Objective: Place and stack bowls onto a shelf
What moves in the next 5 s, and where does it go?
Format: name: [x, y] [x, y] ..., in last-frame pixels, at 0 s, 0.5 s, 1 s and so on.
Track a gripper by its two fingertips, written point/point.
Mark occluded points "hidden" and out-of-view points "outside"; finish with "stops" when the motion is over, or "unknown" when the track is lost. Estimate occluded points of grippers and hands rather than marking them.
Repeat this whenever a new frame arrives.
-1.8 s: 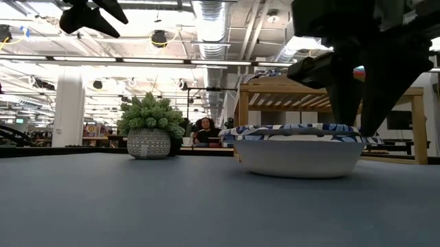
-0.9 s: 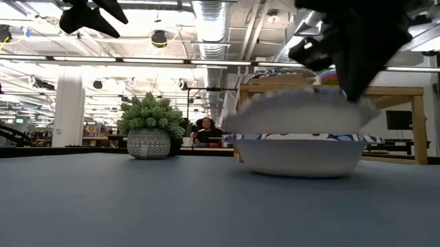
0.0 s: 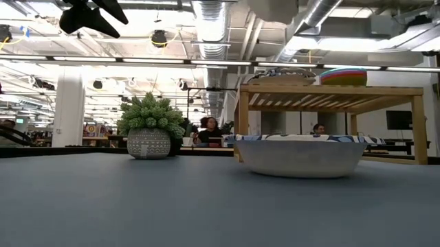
white paper bowl with blue pattern: [274, 2] [291, 58] [285, 69] [285, 73] [285, 73] [285, 73] [285, 73] [285, 73] [285, 73] hidden [285, 73]
white paper bowl with blue pattern: [302, 156] [302, 156] [302, 156] [302, 156] [302, 156] [302, 156] [302, 156] [302, 156] [309, 140] [296, 65] [263, 0]
robot's right gripper: outside [292, 45]/[292, 45] [289, 62]/[289, 62] [291, 60]/[291, 60] [292, 12]/[288, 22] [354, 21]/[332, 36] [369, 61]/[342, 71] [387, 120]/[354, 123] [396, 156]/[369, 155] [366, 61]/[364, 62] outside

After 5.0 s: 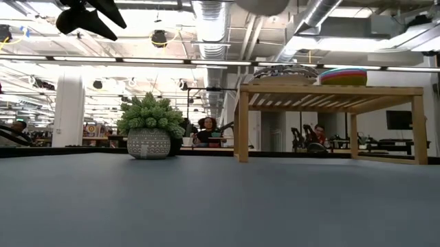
white paper bowl with blue pattern: [263, 0] [278, 42] [285, 64] [286, 68] [284, 71] stops
robot's left gripper: [117, 39]/[126, 28] [117, 39]/[126, 28] [117, 39]/[126, 29] [117, 39]/[126, 29] [117, 39]/[126, 29] [119, 38]/[128, 27] [119, 37]/[127, 27] [114, 6]/outside [101, 26]/[97, 8] [100, 48]/[95, 30] [99, 52]/[92, 35]
robot's right gripper: outside [295, 40]/[295, 40] [302, 62]/[301, 62] [306, 60]/[303, 59] [294, 49]/[291, 49] [294, 1]/[295, 8] outside outside [355, 4]/[347, 21] [355, 13]/[343, 30] [351, 39]/[341, 55]

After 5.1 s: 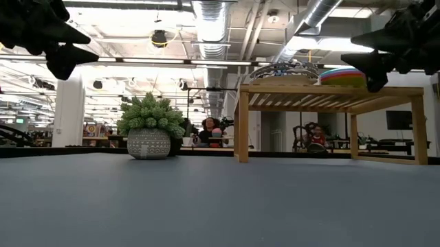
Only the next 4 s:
robot's left gripper: [98, 56]/[91, 40] [101, 77]/[96, 64] [97, 83]/[87, 68] stops
robot's right gripper: [351, 41]/[341, 58] [351, 52]/[342, 67] [351, 60]/[342, 75] [353, 72]/[344, 85] stops

